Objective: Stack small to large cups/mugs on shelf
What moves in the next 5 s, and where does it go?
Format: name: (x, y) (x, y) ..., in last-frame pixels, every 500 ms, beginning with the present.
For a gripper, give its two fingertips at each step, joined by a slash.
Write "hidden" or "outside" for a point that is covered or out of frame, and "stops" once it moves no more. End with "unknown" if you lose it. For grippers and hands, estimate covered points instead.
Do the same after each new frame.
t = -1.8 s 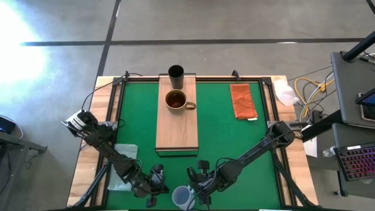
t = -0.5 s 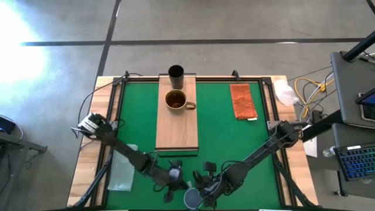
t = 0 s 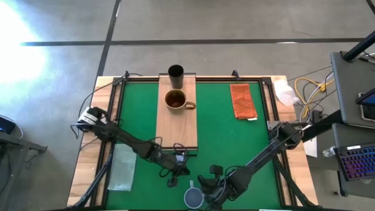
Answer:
robot's left gripper: (190, 173)/(190, 174) (179, 189)/(179, 190) (181, 198)/(181, 198) (186, 200)/(185, 201) (189, 190)/(189, 191) (186, 186)/(186, 187) (180, 194)/(180, 194) (185, 187)/(185, 188) (182, 186)/(182, 187) (181, 187)/(181, 188) (176, 185)/(176, 186)
robot's right gripper: (207, 190)/(207, 190) (208, 189)/(208, 189) (207, 192)/(207, 192) (205, 197)/(205, 197) (202, 202)/(202, 202) (208, 202)/(208, 202) (204, 195)/(204, 195) (202, 201)/(202, 201) (206, 194)/(206, 194) (206, 189)/(207, 182) (207, 190)/(208, 181)

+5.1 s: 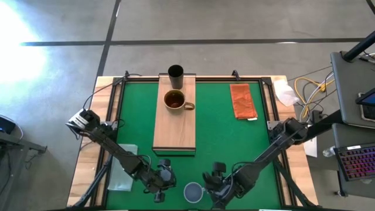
light blue mug: (194, 192) (194, 192) (194, 192) (194, 192) (194, 192) (191, 183) (188, 175) (175, 147) (172, 128) (169, 125) (169, 129)
robot's left gripper: (176, 185)/(176, 186) (176, 185)/(176, 185) (175, 184)/(175, 185) (175, 184)/(175, 184) (175, 184)/(175, 184) (176, 182)/(176, 183) (176, 177)/(176, 178) (163, 153)/(163, 154) (151, 137)/(151, 138) (147, 130)/(147, 131) (147, 129)/(147, 130)
robot's right gripper: (208, 192)/(208, 183) (206, 192)/(207, 183) (205, 192)/(206, 184) (205, 191)/(206, 183) (205, 190)/(206, 185) (206, 189)/(206, 187) (202, 176)/(202, 175) (191, 150)/(191, 148) (187, 131)/(187, 129) (184, 128)/(184, 126) (183, 131)/(183, 129)

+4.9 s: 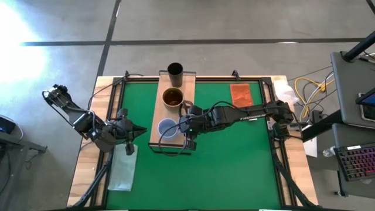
robot's left gripper: (146, 129)/(147, 130) (148, 131)/(148, 132) (149, 131)/(149, 132) (152, 150)/(151, 151) (130, 132)/(129, 133) (130, 125)/(129, 126) (129, 123)/(129, 124) (133, 126)/(133, 127) (139, 130)/(139, 130) (138, 133)/(137, 134) (142, 137)/(142, 137)
robot's right gripper: (183, 131)/(183, 129) (185, 132)/(185, 129) (185, 129)/(186, 124) (187, 124)/(187, 118) (199, 126)/(197, 121) (223, 115)/(222, 111) (234, 117)/(233, 114) (241, 119)/(240, 116) (243, 119)/(242, 116) (243, 121)/(242, 118) (241, 121)/(240, 119)

